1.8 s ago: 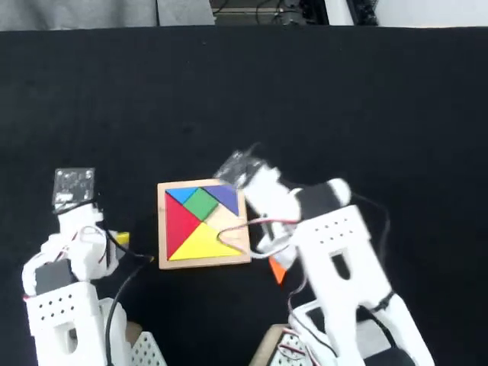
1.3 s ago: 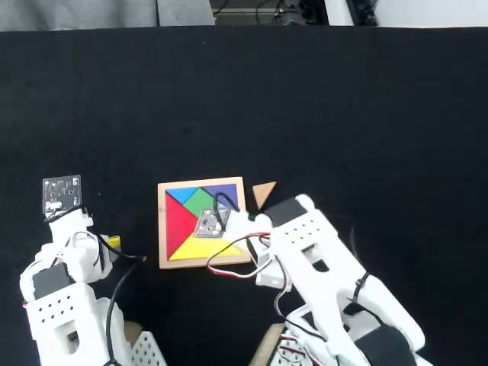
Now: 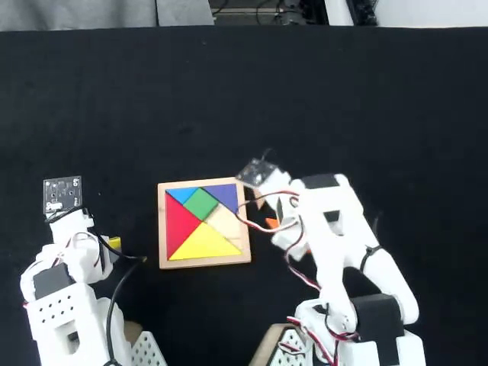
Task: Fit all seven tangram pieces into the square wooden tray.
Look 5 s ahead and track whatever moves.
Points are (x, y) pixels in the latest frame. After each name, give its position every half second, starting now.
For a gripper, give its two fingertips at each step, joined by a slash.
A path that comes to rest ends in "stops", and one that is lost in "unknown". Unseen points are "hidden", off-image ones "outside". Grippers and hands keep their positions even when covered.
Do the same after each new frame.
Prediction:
orange parallelogram piece: (284, 236) (291, 239) (287, 238) (287, 238) (287, 239) (266, 224) (247, 218) (231, 218) (241, 230) (245, 234) (245, 234)
right gripper: (283, 245)/(296, 232) (285, 245)/(300, 233) (280, 245)/(296, 233) (279, 244)/(295, 233) (280, 244)/(295, 233) (259, 229)/(274, 219) (240, 223)/(256, 215) (223, 223)/(241, 217) (243, 220)/(262, 217) (255, 225)/(273, 222) (262, 234)/(277, 230)

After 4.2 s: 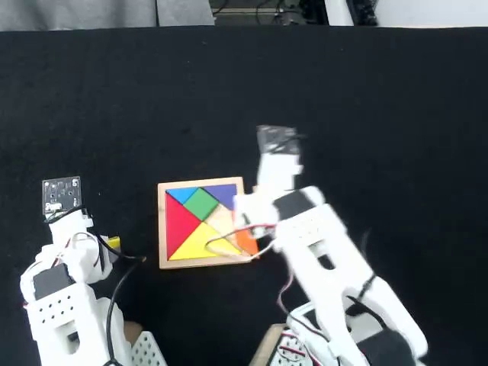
orange parallelogram piece: (245, 234) (245, 234) (244, 234) (237, 231) (233, 230) (233, 230) (232, 229) (231, 228) (230, 227) (230, 226) (228, 223)
right gripper: (251, 219)/(271, 217) (258, 229)/(274, 225) (262, 236)/(275, 231) (252, 232)/(264, 227) (244, 223)/(255, 217) (242, 220)/(253, 213) (241, 224)/(251, 218) (238, 220)/(248, 214) (228, 213)/(238, 207) (214, 214)/(224, 207) (216, 208)/(226, 201)

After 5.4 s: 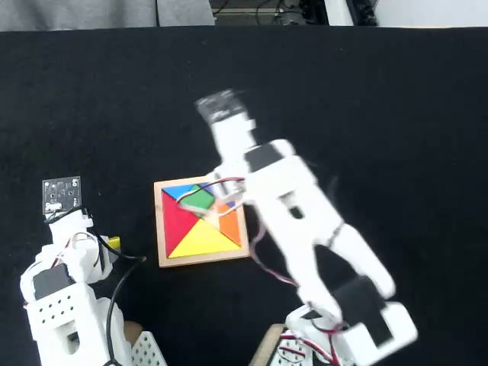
small tan triangle piece: hidden (262, 193) (262, 193) (262, 193) (262, 192) (262, 191) (240, 201) (219, 210) (213, 214) stops
right gripper: (231, 189)/(242, 183) (252, 180)/(271, 181) (254, 187)/(273, 192) (255, 190)/(272, 194) (255, 190)/(271, 194) (255, 189)/(269, 194) (234, 200)/(247, 201) (212, 211)/(225, 208) (207, 215)/(220, 212) stops

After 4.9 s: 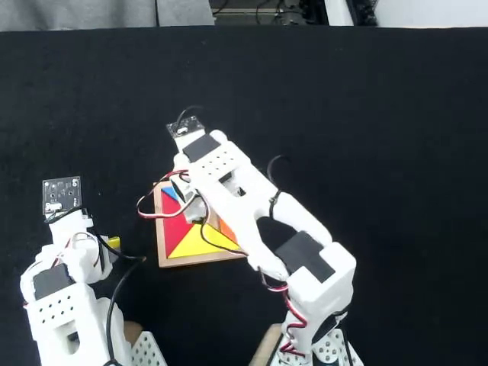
left gripper: (114, 241)/(120, 238) (114, 241)/(120, 238) (114, 241)/(120, 238) (121, 240)/(127, 237) (148, 236)/(155, 233) (140, 223)/(146, 221) (148, 218)/(154, 217) (157, 214)/(162, 214) (126, 180)/(133, 179) (51, 111)/(57, 110) (0, 127)/(0, 127)
right gripper: (205, 217)/(220, 212) (204, 210)/(220, 205) (212, 210)/(226, 205) (226, 195)/(241, 190) (268, 180)/(284, 179) (269, 179)/(285, 178) (273, 178)/(289, 177) (277, 178)/(293, 176) (287, 164)/(304, 162) (312, 130)/(330, 129) (352, 134)/(369, 132)

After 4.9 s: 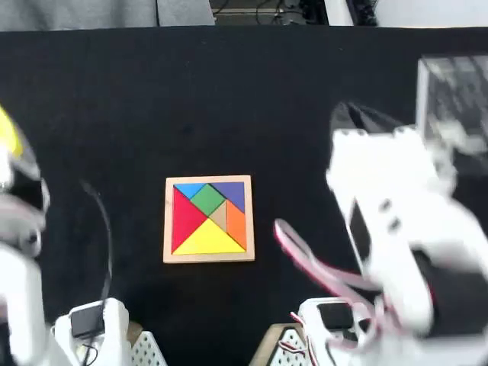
left gripper: (0, 103)/(0, 104) (0, 223)/(0, 221) (0, 323)/(14, 320) (18, 276)/(31, 274) (36, 229)/(47, 227) (59, 188)/(68, 186) (81, 173)/(88, 171) (94, 185)/(101, 183) (106, 202)/(113, 200) (114, 213)/(120, 212) (122, 235)/(128, 233)
right gripper: (338, 104)/(355, 103) (406, 252)/(425, 249) outside outside outside (331, 186)/(346, 182) (309, 174)/(324, 171) (304, 184)/(319, 182) (310, 198)/(325, 197) (313, 210)/(328, 209) (311, 232)/(326, 230)

